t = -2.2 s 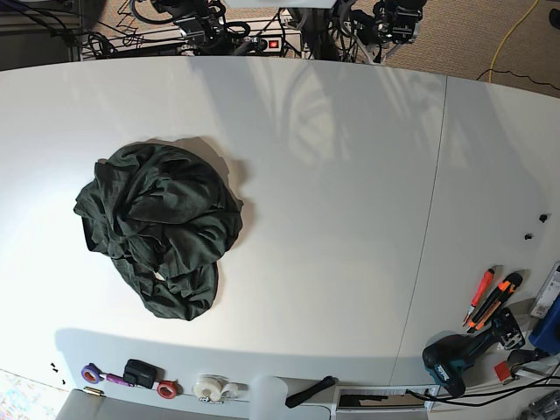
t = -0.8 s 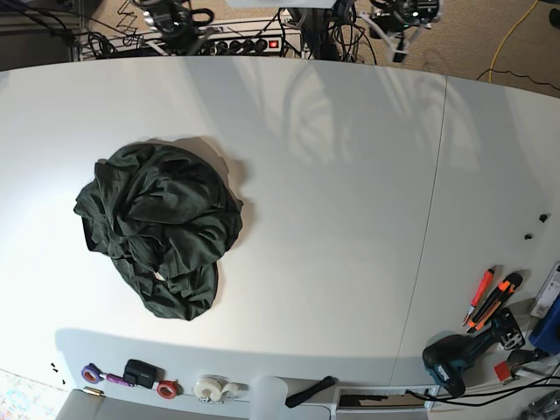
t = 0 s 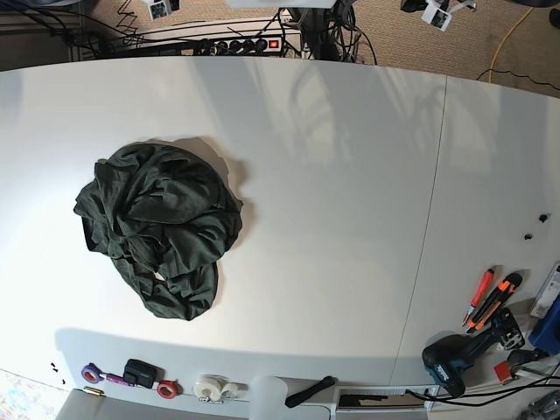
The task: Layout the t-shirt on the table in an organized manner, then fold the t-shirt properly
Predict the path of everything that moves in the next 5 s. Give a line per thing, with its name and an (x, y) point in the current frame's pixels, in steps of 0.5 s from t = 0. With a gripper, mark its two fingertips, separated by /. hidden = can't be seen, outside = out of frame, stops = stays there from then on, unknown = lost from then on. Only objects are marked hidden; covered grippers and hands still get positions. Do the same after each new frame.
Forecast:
robot's left gripper: (406, 10)/(406, 9) (380, 36)/(380, 36) (380, 84)/(379, 84) (382, 150)/(381, 149) (337, 197)/(336, 197) (287, 217)/(275, 201) (303, 214)/(289, 201) (273, 200)/(260, 186) (270, 211)/(254, 194) stops
robot's right gripper: outside (168, 11)/(167, 11) (148, 59)/(147, 59) (136, 126)/(135, 126) (147, 162)/(147, 162) (150, 162)/(133, 167) (154, 173)/(136, 176) (138, 174)/(114, 176) (91, 202)/(64, 199) (106, 212)/(79, 212) (121, 210)/(95, 207)

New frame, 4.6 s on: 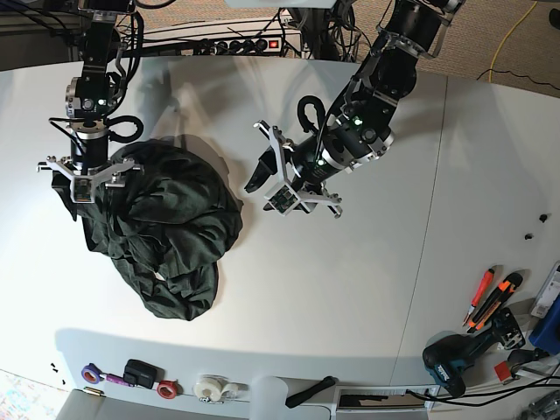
robot's left gripper: (268, 210)/(252, 194) (268, 210)/(252, 194) (267, 212)/(251, 195) (267, 208)/(251, 192) (269, 208)/(253, 191) (304, 219)/(287, 204) (358, 231)/(340, 219) stops
robot's right gripper: (108, 213)/(81, 212) (122, 209)/(96, 206) (114, 190)/(113, 190) (117, 158)/(116, 158) (163, 88)/(162, 89) (264, 112)/(263, 113) (239, 252)/(238, 253) (245, 288)/(219, 297) (132, 248)/(107, 253) (107, 204)/(84, 200) (131, 202)/(111, 197)

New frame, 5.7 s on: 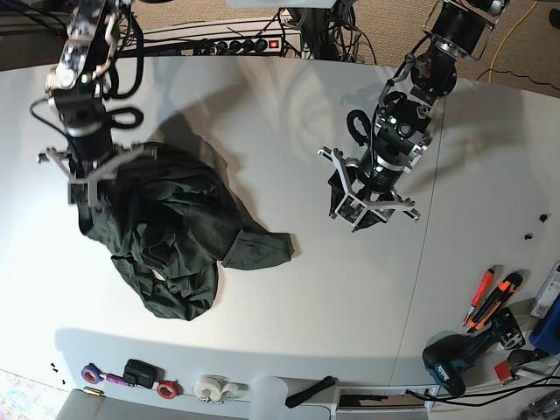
dark green t-shirt: (167, 226) (162, 218) (155, 209) (153, 202) (151, 199) (151, 199) (151, 199) (148, 201) (162, 204) (167, 204) (167, 202)
robot's left gripper: (355, 233)/(336, 220) (355, 232)/(336, 220) (347, 228)/(330, 215) (337, 223)/(320, 209) (338, 223)/(320, 209) (338, 222)/(321, 208) (338, 222)/(321, 208) (342, 216)/(325, 203) (348, 234)/(331, 221) (341, 230)/(324, 216) (339, 224)/(323, 210)
robot's right gripper: (114, 195)/(112, 195) (93, 133)/(92, 133) (63, 112)/(62, 112) (78, 103)/(77, 103) (100, 156)/(77, 153) (84, 187)/(65, 178) (97, 191)/(91, 188) (71, 229)/(69, 228) (142, 212)/(140, 212) (171, 127)/(147, 136) (142, 146)/(116, 150)

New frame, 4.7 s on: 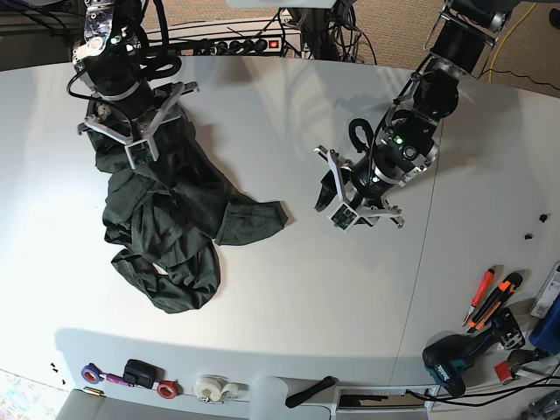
robot's right gripper: (170, 129)/(145, 137) (148, 140)/(124, 142) (179, 141)/(156, 145) (196, 142)/(173, 148) (195, 171)/(177, 174) (201, 163)/(191, 166) (175, 155)/(151, 157) (179, 147)/(158, 148) (185, 168)/(164, 168) (174, 190)/(174, 190) (167, 230)/(166, 231)

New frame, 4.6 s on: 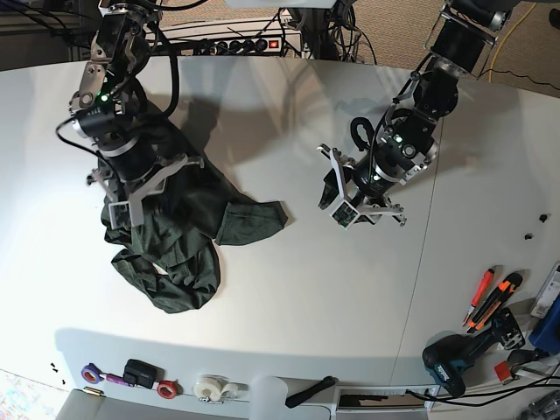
dark green t-shirt: (167, 206) (166, 207) (162, 203) (157, 199) (150, 197) (147, 198) stops
robot's left gripper: (341, 225)/(325, 211) (342, 226)/(326, 212) (343, 225)/(327, 211) (342, 225)/(326, 211) (343, 225)/(326, 211) (297, 188)/(286, 170) (258, 192)/(244, 176) (214, 139)/(203, 121) (196, 160)/(181, 144) (192, 160)/(182, 150) (189, 154)/(188, 153)
robot's right gripper: (172, 202)/(171, 203) (166, 231)/(165, 231) (77, 232)/(76, 232) (36, 235)/(35, 235) (19, 225)/outside (60, 162)/(39, 163) (18, 124)/outside (63, 147)/(43, 145) (50, 180)/(31, 174) (71, 183)/(51, 179) (155, 216)/(134, 219)

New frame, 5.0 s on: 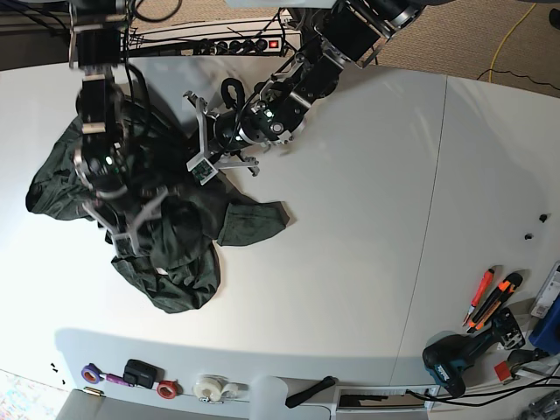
dark green t-shirt: (146, 199) (140, 207) (136, 208) (136, 208) (136, 208) (136, 208) (136, 208) (135, 209) (133, 211) (137, 224) (151, 239)
robot's left gripper: (189, 154)/(188, 153) (193, 137)/(193, 135) (217, 123)/(215, 120) (230, 161)/(219, 148) (227, 183)/(216, 169) (210, 201)/(195, 186) (212, 226)/(198, 210) (237, 237)/(224, 223) (258, 283)/(257, 282) (243, 403)/(241, 401) outside
robot's right gripper: (155, 216)/(134, 219) (139, 239)/(120, 239) (126, 254)/(106, 253) (100, 285)/(78, 283) (84, 183)/(61, 185) (42, 135)/(22, 132) (46, 111)/(27, 110) (47, 158)/(26, 156) (53, 158)/(33, 156) (85, 153)/(65, 149) (90, 154)/(70, 150)

